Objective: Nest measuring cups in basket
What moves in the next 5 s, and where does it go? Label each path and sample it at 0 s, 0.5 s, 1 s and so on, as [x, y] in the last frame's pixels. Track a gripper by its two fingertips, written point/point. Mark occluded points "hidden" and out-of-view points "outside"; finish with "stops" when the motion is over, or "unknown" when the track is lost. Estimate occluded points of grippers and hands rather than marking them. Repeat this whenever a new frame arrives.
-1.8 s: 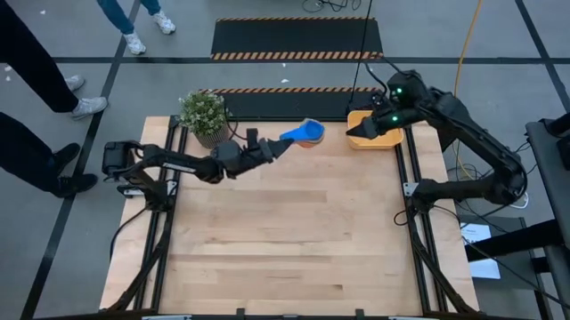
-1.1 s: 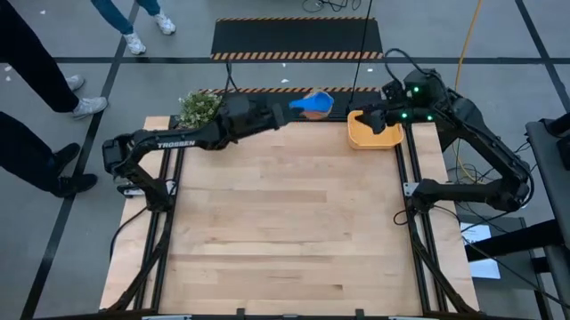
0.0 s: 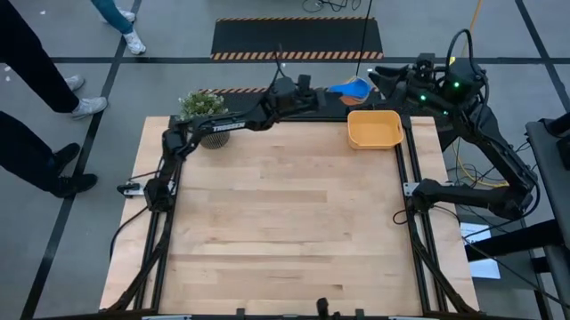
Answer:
stack of colorful measuring cups: [352, 91] [355, 93] [358, 97] [359, 96] [360, 88] [363, 85] [369, 89] [372, 91] [372, 90] stops
robot's left gripper: [339, 95]/[341, 94] [352, 98]/[354, 98] [349, 104]/[352, 103] [352, 107]/[354, 105] [350, 93]/[350, 90] [352, 94]/[352, 91] [360, 100]/[360, 98] stops
robot's right gripper: [369, 74]/[375, 69] [373, 79]/[378, 72] [381, 85]/[387, 76] [368, 97]/[374, 99] [364, 93]/[367, 102] [359, 92]/[356, 104] [355, 93]/[354, 104] [359, 89]/[358, 99] [362, 88]/[361, 94] [365, 82]/[364, 90] [365, 85]/[365, 88]

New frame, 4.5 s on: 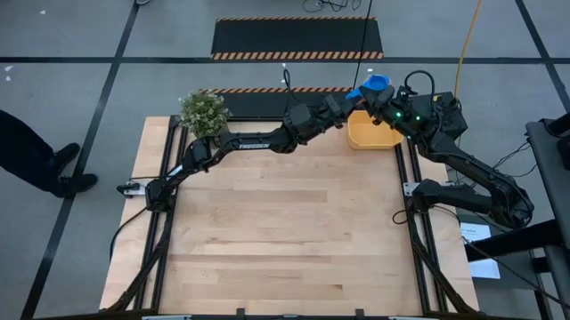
stack of colorful measuring cups: [371, 88] [371, 86] [378, 83] [384, 86] [391, 93] [393, 103] [387, 117] [380, 131] [378, 119] [372, 116] [360, 127]
robot's left gripper: [362, 102]/[362, 100] [362, 102]/[362, 100] [364, 108]/[364, 104] [361, 102]/[360, 94] [339, 84]/[344, 83] [308, 60]/[312, 61] [305, 66]/[307, 68] [304, 63]/[307, 64] [305, 80]/[310, 78] [327, 109]/[331, 104] [332, 127]/[335, 122]
robot's right gripper: [365, 82]/[364, 90] [365, 85]/[365, 88] [369, 81]/[369, 84] [375, 84]/[375, 87] [378, 93]/[379, 96] [380, 102]/[381, 105] [378, 118]/[377, 121] [375, 127]/[374, 130] [372, 114]/[370, 117] [366, 110]/[364, 113] [348, 119]/[347, 122]

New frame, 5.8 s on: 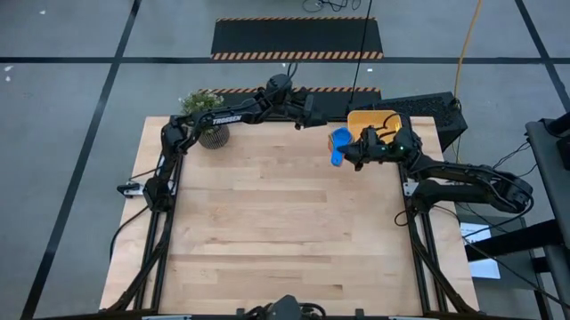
stack of colorful measuring cups: [339, 144] [341, 140] [346, 131] [346, 131] [346, 132] [346, 132] [346, 132] [346, 132] [345, 133] [343, 130] [342, 126]
robot's left gripper: [327, 124]/[330, 119] [325, 132]/[329, 128] [329, 141]/[333, 136] [337, 147]/[341, 145] [336, 144]/[341, 141] [338, 144]/[343, 141] [339, 147]/[342, 144] [340, 146]/[342, 143] [341, 147]/[344, 145] [342, 145]/[343, 144] [341, 143]/[343, 141]
robot's right gripper: [337, 147]/[336, 150] [337, 142]/[336, 145] [341, 133]/[340, 135] [341, 132]/[340, 135] [341, 134]/[340, 136] [341, 134]/[340, 136] [341, 133]/[340, 135] [340, 134]/[339, 137] [339, 138]/[338, 140] [339, 135]/[338, 138] [340, 133]/[338, 137]

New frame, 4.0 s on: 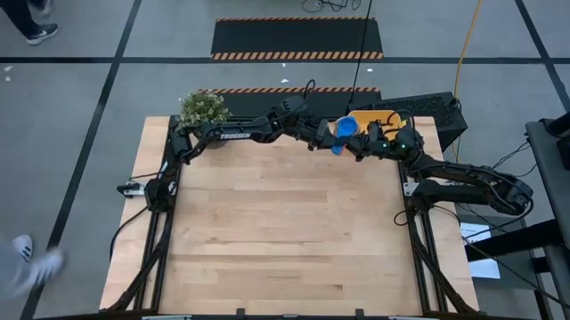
stack of colorful measuring cups: [345, 133] [343, 130] [342, 126] [341, 119] [340, 112] [340, 113] [341, 116] [342, 116] [343, 117] [347, 115] [358, 112]
robot's left gripper: [341, 147]/[344, 145] [342, 145]/[343, 144] [341, 143]/[343, 141] [338, 133]/[339, 132] [340, 126]/[341, 124] [341, 127]/[342, 125] [342, 129]/[343, 127] [343, 131]/[344, 129] [343, 130]/[345, 128] [332, 121]/[337, 115] [325, 116]/[329, 110]
robot's right gripper: [339, 138]/[338, 140] [339, 135]/[338, 138] [340, 133]/[338, 137] [340, 132]/[338, 140] [340, 130]/[339, 135] [341, 128]/[339, 134] [339, 131]/[338, 134] [339, 132]/[338, 134] [339, 131]/[338, 133] [340, 130]/[340, 132] [346, 123]/[346, 125]

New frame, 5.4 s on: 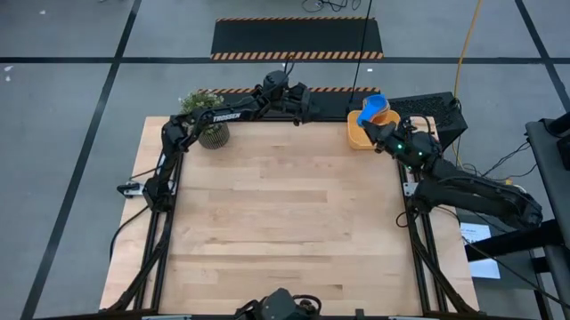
stack of colorful measuring cups: [374, 109] [380, 114] [382, 125] [385, 131] [385, 130] [382, 125] [379, 126] [378, 127] stops
robot's left gripper: [324, 119]/[328, 113] [325, 118]/[328, 112] [327, 120]/[330, 114] [333, 128]/[336, 122] [336, 129]/[339, 124] [338, 124]/[340, 118] [338, 123]/[340, 117] [338, 123]/[340, 117] [341, 129]/[343, 123] stops
robot's right gripper: [362, 121]/[361, 123] [366, 123]/[366, 125] [364, 135]/[364, 137] [372, 135]/[372, 137] [372, 124]/[371, 127] [369, 122]/[368, 125] [367, 123]/[366, 125] [365, 125]/[364, 127] [367, 123]/[366, 126] [367, 125]/[366, 128] [368, 127]/[365, 132]

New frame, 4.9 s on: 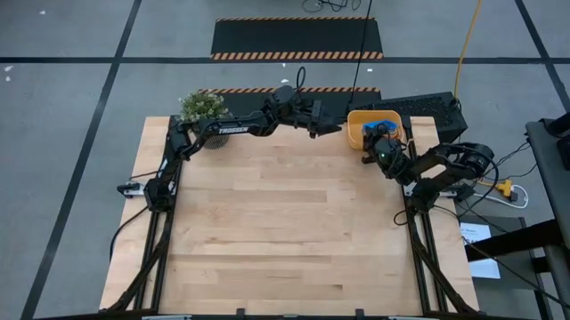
stack of colorful measuring cups: [380, 131] [380, 131] [377, 132] [373, 130] [371, 130] [369, 132] [368, 134] stops
robot's right gripper: [367, 127]/[365, 132] [367, 127]/[364, 135] [367, 125]/[361, 135] [363, 125]/[358, 135] [360, 126]/[355, 136] [359, 126]/[353, 136] [360, 129]/[355, 139] [364, 132]/[360, 143] [367, 135]/[364, 146] [365, 140]/[364, 151] [362, 143]/[362, 154]

